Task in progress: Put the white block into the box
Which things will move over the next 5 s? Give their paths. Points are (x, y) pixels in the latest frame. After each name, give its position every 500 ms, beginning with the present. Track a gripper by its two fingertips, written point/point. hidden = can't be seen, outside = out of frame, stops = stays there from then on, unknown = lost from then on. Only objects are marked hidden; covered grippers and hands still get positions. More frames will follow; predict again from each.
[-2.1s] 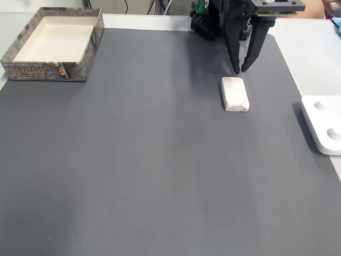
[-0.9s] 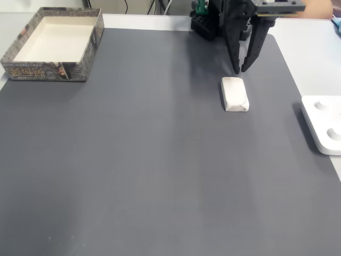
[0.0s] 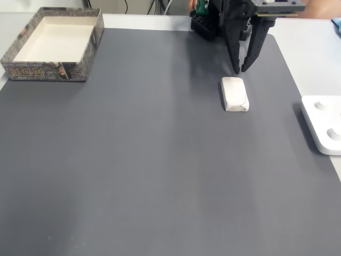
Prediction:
black robot gripper: (237, 74)/(243, 71) (234, 60)/(240, 58) (233, 64)/(239, 62) (231, 73)/(238, 71) (228, 80)/(235, 79) (222, 81)/(237, 80) (220, 84)/(250, 82) (219, 87)/(254, 84) (219, 90)/(255, 87) (219, 90)/(255, 87) (218, 94)/(255, 91)

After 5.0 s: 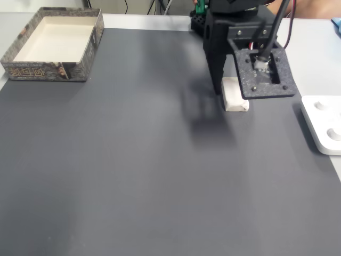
white block: (235, 94) (235, 94) (235, 94) (235, 94) (233, 88) (212, 53) (157, 19) (101, 12) (56, 17) (51, 25) (52, 37)
black robot gripper: (218, 94)/(255, 91) (218, 99)/(255, 94) (220, 99)/(251, 95) (222, 99)/(247, 96) (221, 93)/(242, 90) (200, 58)/(223, 56) (143, 17)/(168, 19) (87, 6)/(111, 13) (41, 11)/(66, 23) (39, 23)/(63, 31) (40, 37)/(64, 42)

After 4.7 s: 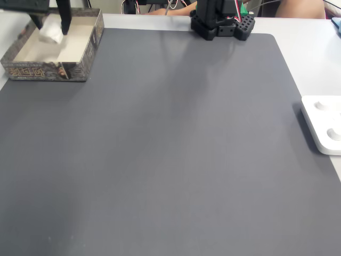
white block: (52, 29) (52, 43) (54, 43) (58, 50) stops
black robot gripper: (41, 29)/(65, 35) (40, 43)/(63, 47) (41, 44)/(67, 49) (37, 45)/(75, 48) (32, 0)/(70, 11) (124, 19)/(147, 25) (217, 38)/(224, 39) (233, 50)/(239, 49) (242, 62)/(248, 59) (234, 71)/(240, 69) (234, 74)/(240, 72)

